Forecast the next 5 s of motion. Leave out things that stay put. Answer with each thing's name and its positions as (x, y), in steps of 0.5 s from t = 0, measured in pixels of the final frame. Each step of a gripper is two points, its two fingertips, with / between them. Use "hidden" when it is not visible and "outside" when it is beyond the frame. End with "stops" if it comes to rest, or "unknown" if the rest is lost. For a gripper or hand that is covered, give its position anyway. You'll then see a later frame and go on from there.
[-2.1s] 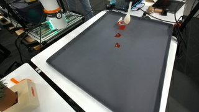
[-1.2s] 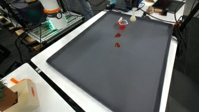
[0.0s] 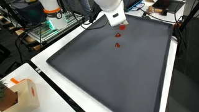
white plastic spoon: (123, 21) (121, 25) (122, 29) (123, 30) (124, 29) (123, 25) (122, 19) (122, 14) (122, 10) (122, 8) (125, 6)
gripper: (119, 21)/(120, 18) (116, 26)/(118, 23) (116, 29)/(118, 26) (117, 29)/(119, 27) (118, 28)/(120, 25) (117, 23)/(119, 20) (117, 14)/(119, 11) (118, 6)/(120, 4) (119, 1)/outside outside outside

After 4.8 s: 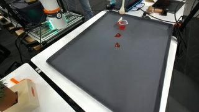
white plastic spoon: (123, 7) (127, 6) (125, 14) (123, 17) (122, 19) (121, 21) (122, 22) (122, 22) stops
gripper: outside outside (121, 8)/(124, 6) (119, 11)/(122, 9) (118, 13)/(121, 12) (117, 15)/(120, 14) (118, 17)/(121, 16) (119, 17)/(122, 16) (119, 18)/(122, 16) (119, 20)/(121, 18) (118, 20)/(121, 18)

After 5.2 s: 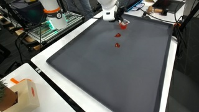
white plastic spoon: (123, 23) (123, 24) (124, 24) (124, 24) (124, 23) (124, 22) (124, 22) (124, 21) (125, 20) (126, 18) (127, 15)
red jelly piece: (125, 26) (125, 25) (126, 25) (126, 24) (127, 23) (127, 22) (126, 21) (126, 20) (127, 19) (128, 16) (130, 14)

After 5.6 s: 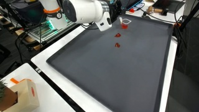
white plastic spoon: (129, 12) (130, 10) (131, 11) (131, 14) (130, 21) (126, 26) (125, 28) (126, 25) (127, 20) (127, 16) (126, 12)
red jelly piece: (132, 11) (133, 9) (134, 9) (135, 12) (134, 20) (130, 32) (129, 39) stops
gripper: (120, 14)/(121, 10) (120, 12)/(121, 8) (119, 12)/(120, 8) (120, 14)/(122, 10) (118, 19)/(121, 16) (118, 24)/(121, 20) (117, 25)/(120, 23) (119, 22)/(122, 19) (121, 13)/(124, 10) (121, 7)/(125, 5) (122, 1)/outside

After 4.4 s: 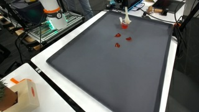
white plastic spoon: (127, 16) (126, 12) (125, 10) (124, 11) (123, 12) (123, 14) (125, 18) (126, 23) (128, 27) (129, 28) (131, 30)
gripper: (121, 9)/(125, 6) (122, 2)/(124, 1) outside outside (123, 0)/(125, 0) (123, 0)/(124, 2) (125, 5)/(126, 7) (127, 12)/(129, 14) (129, 17)/(130, 19) (131, 18)/(132, 20) (133, 19)/(134, 21)

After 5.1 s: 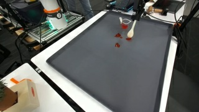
white plastic spoon: (132, 30) (133, 29) (135, 27) (134, 24) (131, 20) (130, 19) (130, 19) (132, 21) hidden hidden hidden
gripper: (133, 19)/(134, 21) (134, 19)/(136, 19) (136, 16)/(138, 16) (134, 12)/(136, 12) (130, 9)/(133, 8) (127, 8)/(129, 8) (127, 10)/(130, 8) (128, 16)/(131, 13) (129, 19)/(132, 16) (129, 21)/(132, 18) (128, 21)/(130, 18)

